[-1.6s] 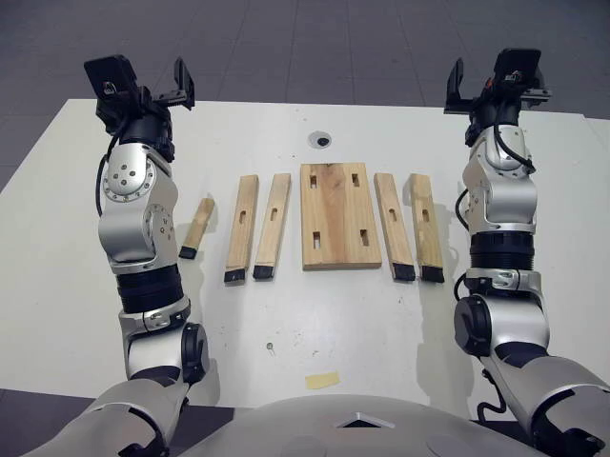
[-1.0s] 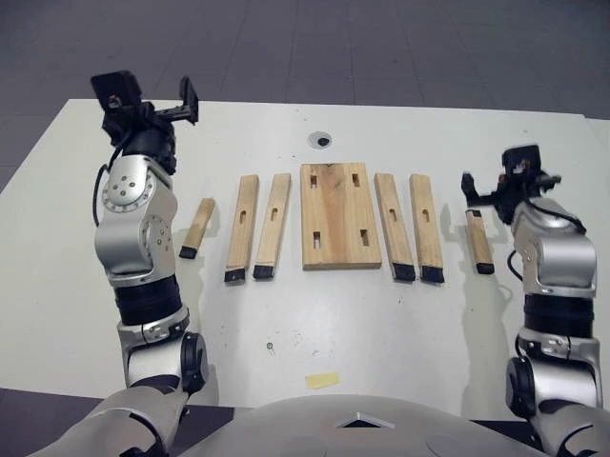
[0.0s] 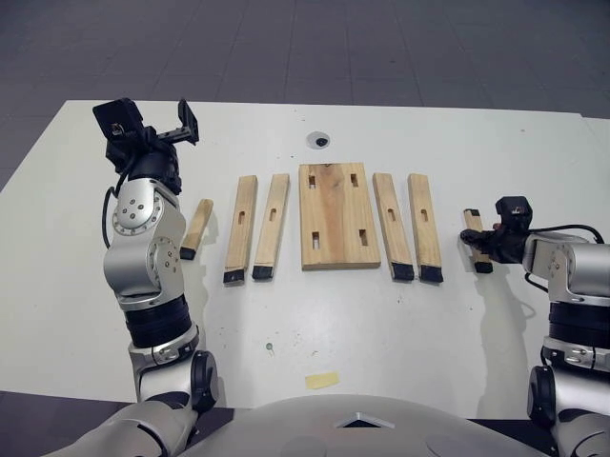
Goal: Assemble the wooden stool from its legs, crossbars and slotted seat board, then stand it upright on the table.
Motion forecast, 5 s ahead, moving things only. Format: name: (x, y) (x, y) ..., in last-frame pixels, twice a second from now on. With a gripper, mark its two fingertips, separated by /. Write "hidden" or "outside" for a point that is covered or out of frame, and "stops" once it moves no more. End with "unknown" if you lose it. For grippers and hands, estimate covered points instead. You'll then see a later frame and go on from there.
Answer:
short wooden crossbar with two black ends: (478, 241) (495, 151) (512, 61) (402, 63) (351, 126) (344, 130) (342, 126) (345, 130) (243, 96) (224, 130) (225, 181)
left gripper: (112, 108)/(182, 99) (135, 100)/(208, 92) (159, 93)/(235, 84) (292, 103)/(342, 88) (362, 86)/(393, 73) (360, 88)/(371, 84) (338, 90)/(347, 87) (335, 96)/(343, 93) (223, 61)/(239, 62) (204, 97)/(219, 101) (207, 150)/(221, 156)
right gripper: (461, 235)/(485, 232) (481, 146)/(506, 142) (500, 56)/(528, 51) (392, 64)/(417, 51) (340, 131)/(363, 115) (335, 135)/(355, 119) (331, 130)/(351, 113) (322, 139)/(348, 114) (411, 142)/(469, 116) (464, 128)/(532, 115) (509, 110)/(581, 114)

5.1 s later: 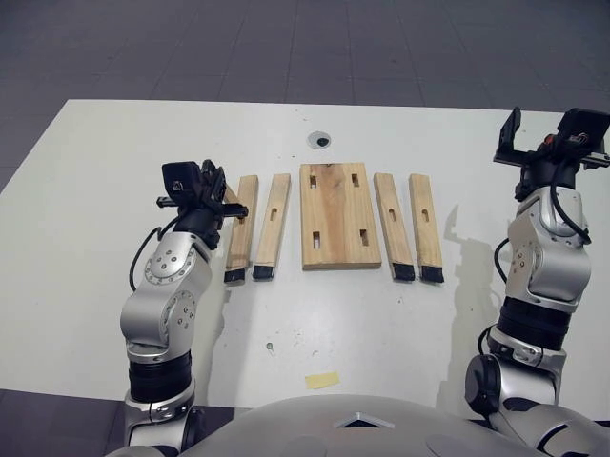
left gripper: (208, 161)/(221, 168) (213, 162)/(225, 169) (217, 164)/(229, 170) (219, 166)/(231, 171) (217, 169)/(230, 174) (217, 169)/(230, 174) (209, 173)/(241, 179) (200, 177)/(252, 184) (195, 170)/(251, 177) (191, 159)/(247, 168) (162, 122)/(229, 128)
right gripper: (518, 107)/(591, 113) (493, 82)/(570, 86) (468, 58)/(549, 58) (455, 40)/(538, 38) (457, 31)/(541, 30) (451, 32)/(535, 30) (451, 31)/(535, 28) (452, 30)/(536, 27) (450, 30)/(534, 27) (447, 30)/(531, 28) (445, 34)/(528, 32)

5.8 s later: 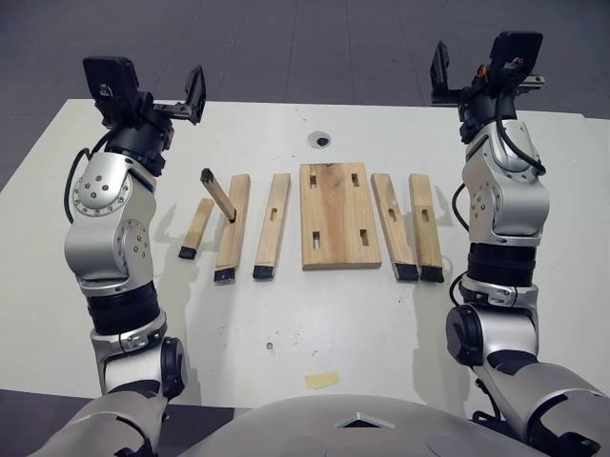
short wooden crossbar with two black ends: (219, 195) (219, 195) (223, 194) (225, 193) (225, 193) (210, 201) (182, 215) (176, 218) (177, 218) (187, 207) (165, 117)
slotted wooden stool leg: (233, 228) (233, 228) (233, 228) (234, 228) (234, 228) (231, 227) (212, 225) (210, 225) (212, 224) (224, 217) (218, 132)
left gripper: (116, 63)/(200, 66) (181, 113)/(249, 121) (185, 100)/(252, 113) (186, 99)/(250, 118) (126, 30)/(211, 41) (193, 113)/(256, 131) (127, 66)/(206, 78) (175, 195)/(238, 204) (190, 240)/(240, 247) (206, 238)/(228, 243) (202, 173)/(222, 177)
right gripper: (441, 41)/(522, 39) (441, 41)/(522, 39) (438, 45)/(519, 42) (441, 45)/(522, 42) (441, 45)/(522, 42) (439, 47)/(520, 43) (439, 51)/(519, 46) (451, 74)/(529, 71) (457, 78)/(535, 77) (455, 71)/(532, 71) (460, 64)/(531, 70)

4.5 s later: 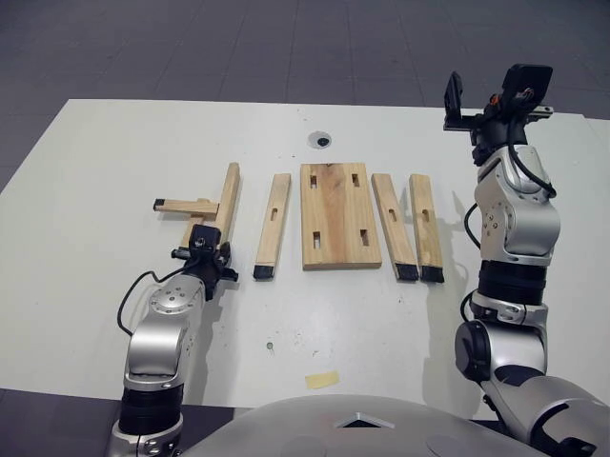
short wooden crossbar with two black ends: (187, 207) (165, 117) (247, 44) (275, 41) (290, 37) (304, 32) (360, 82) (387, 140) (388, 164) (391, 170) (394, 176)
slotted wooden stool leg: (224, 217) (218, 132) (309, 75) (332, 77) (340, 73) (347, 69) (404, 103) (431, 152) (430, 176) (433, 181) (436, 185)
left gripper: (206, 238)/(228, 243) (202, 173)/(222, 177) (269, 128)/(287, 144) (283, 128)/(301, 149) (283, 128)/(303, 151) (283, 128)/(306, 152) (193, 138)/(247, 149) (140, 135)/(211, 131) (138, 128)/(209, 120) (147, 125)/(217, 119) (146, 120)/(217, 112)
right gripper: (455, 71)/(532, 71) (460, 64)/(531, 70) (380, 3)/(396, 17) (353, 6)/(372, 12) (363, 3)/(384, 7) (373, 1)/(397, 1) (424, 48)/(446, 49) (446, 107)/(467, 108) (445, 134)/(466, 135) (449, 138)/(471, 139) (453, 144)/(475, 146)

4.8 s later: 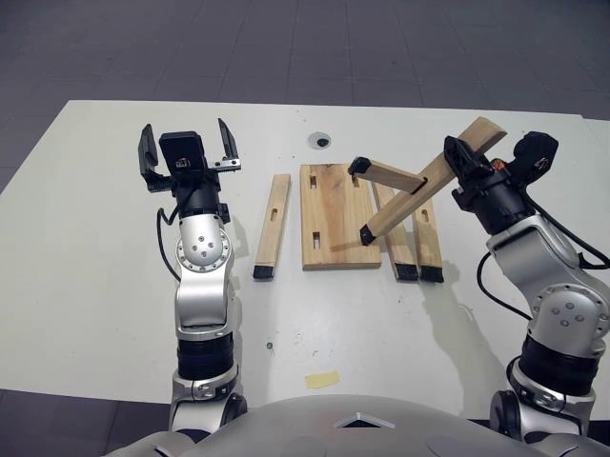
short wooden crossbar with two black ends: (388, 175) (402, 177) (403, 174) (404, 172) (399, 178) (390, 191) (381, 190) (370, 180) stops
slotted wooden stool leg: (433, 181) (440, 192) (441, 190) (442, 188) (441, 184) (440, 180) (433, 173) (421, 164) stops
slotted wooden seat board: (338, 216) (338, 216) (339, 216) (340, 216) (346, 214) (355, 211) (355, 205) (348, 199) stops
slotted wooden stool leg: (394, 227) (394, 227) (394, 227) (394, 227) (399, 225) (409, 223) stops
slotted wooden stool leg: (426, 228) (426, 228) (426, 228) (426, 228) (431, 228) (440, 228) stops
left gripper: (150, 124)/(219, 118) (140, 113)/(213, 104) (136, 112)/(210, 99) (132, 111)/(207, 95) (129, 110)/(204, 92) (127, 110)/(202, 90) (132, 105)/(207, 86) (143, 98)/(216, 81) (150, 95)/(223, 80) (155, 96)/(227, 82) (160, 96)/(232, 84)
right gripper: (447, 138)/(469, 140) (463, 153)/(485, 154) (463, 150)/(485, 151) (463, 146)/(485, 149) (456, 145)/(479, 146) (443, 145)/(468, 145) (431, 140)/(456, 139) (419, 131)/(443, 130) (417, 108)/(449, 108) (422, 75)/(467, 77) (428, 42)/(484, 47)

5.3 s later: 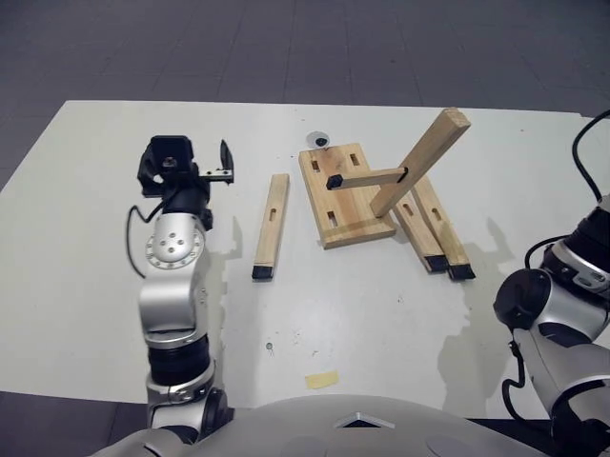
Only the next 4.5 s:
slotted wooden stool leg: (440, 227) (440, 227) (440, 227) (453, 224) (452, 213) (477, 158) (506, 33) (451, 20) (399, 33) (383, 45)
left gripper: (152, 144)/(223, 140) (138, 47)/(222, 44) (160, 49)/(244, 43) (159, 55)/(241, 48) (159, 61)/(238, 54) (160, 65)/(238, 59) outside outside outside (310, 0)/(334, 0)
right gripper: outside (464, 172)/(528, 174) (423, 223)/(475, 217) (439, 228)/(464, 223) (440, 213)/(464, 209) (467, 164)/(492, 161) (499, 27)/(539, 27) (443, 26)/(482, 2) (391, 54)/(425, 12) (378, 74)/(407, 33)

